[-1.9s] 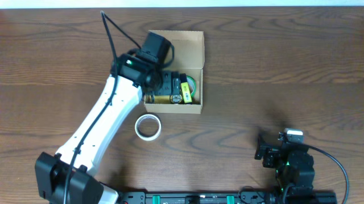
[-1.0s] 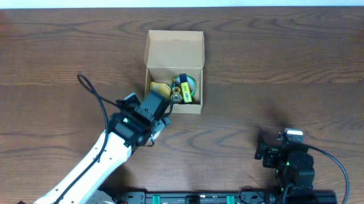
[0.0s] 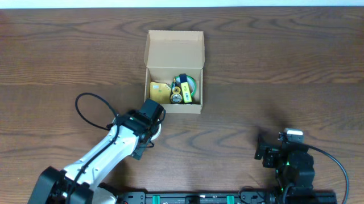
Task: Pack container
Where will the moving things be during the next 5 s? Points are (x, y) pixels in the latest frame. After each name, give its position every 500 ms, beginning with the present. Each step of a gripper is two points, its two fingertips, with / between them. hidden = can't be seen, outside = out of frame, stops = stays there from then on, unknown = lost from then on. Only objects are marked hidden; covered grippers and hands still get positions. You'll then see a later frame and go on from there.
white tape roll: (148, 127) (148, 127) (151, 109) (155, 92) (158, 79) (161, 85) (164, 91) stops
robot's left gripper: (136, 149)/(148, 129) (141, 143)/(144, 137) (142, 134)/(142, 133) (136, 98)/(136, 97) (149, 84)/(149, 84) (153, 87)/(158, 85) (146, 87)/(170, 78) (140, 73)/(167, 63) (121, 68)/(151, 57) (119, 66)/(149, 56) (100, 56)/(125, 41)
robot's right gripper: (260, 136)/(289, 138) (260, 136)/(289, 138) (260, 136)/(289, 138) (260, 136)/(289, 138) (260, 136)/(289, 138) (260, 136)/(289, 138) (260, 136)/(289, 138) (260, 136)/(289, 138) (260, 136)/(289, 138) (257, 129)/(287, 129) (247, 83)/(276, 82)

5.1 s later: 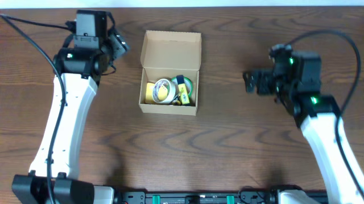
cardboard box with hinged lid: (171, 73) (171, 73) (171, 73) (171, 72) (172, 71) (172, 70) (171, 75) (168, 83) (158, 90) stops
robot's left gripper: (99, 52)/(115, 39) (103, 55)/(103, 55) (124, 61)/(124, 60) (141, 57)/(141, 57) (152, 53)/(152, 53) (151, 49)/(151, 48) (150, 36)/(150, 36) (144, 50)/(145, 50) (131, 59)/(132, 59) (120, 62)/(120, 62) (108, 62)/(109, 61)
robot's right gripper: (243, 69)/(270, 68) (240, 57)/(240, 57) (226, 55)/(226, 55) (206, 57)/(206, 57) (197, 54)/(197, 54) (194, 53)/(194, 53) (196, 45)/(196, 45) (189, 53)/(189, 53) (177, 69)/(177, 69) (167, 81)/(167, 81) (162, 95)/(162, 95)

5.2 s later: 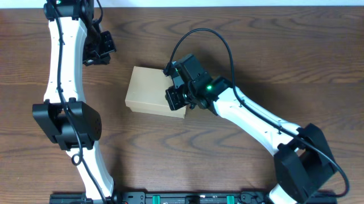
cardboard box with hinged lid: (158, 92) (160, 91) (165, 87) stops
robot's left gripper: (108, 62)/(108, 62) (108, 64)/(108, 63) (93, 67)/(120, 57) (84, 66)/(114, 56) (82, 94)/(114, 86) (87, 144)/(119, 137) (86, 161)/(116, 150) (84, 134)/(116, 131) (84, 141)/(115, 143) (86, 143)/(116, 143) (86, 147)/(114, 141)
robot's right gripper: (167, 98)/(167, 98) (171, 98)/(171, 98) (163, 96)/(186, 81) (211, 100)/(237, 84) (239, 126)/(267, 112) stops

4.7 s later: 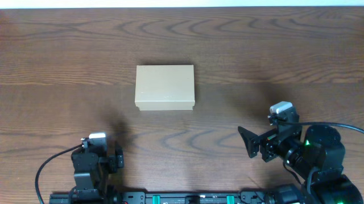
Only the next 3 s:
robot's right gripper: (239, 128)/(268, 114) (239, 128)/(268, 114) (242, 128)/(271, 115) (246, 134)/(275, 126) (249, 136)/(278, 132) stops

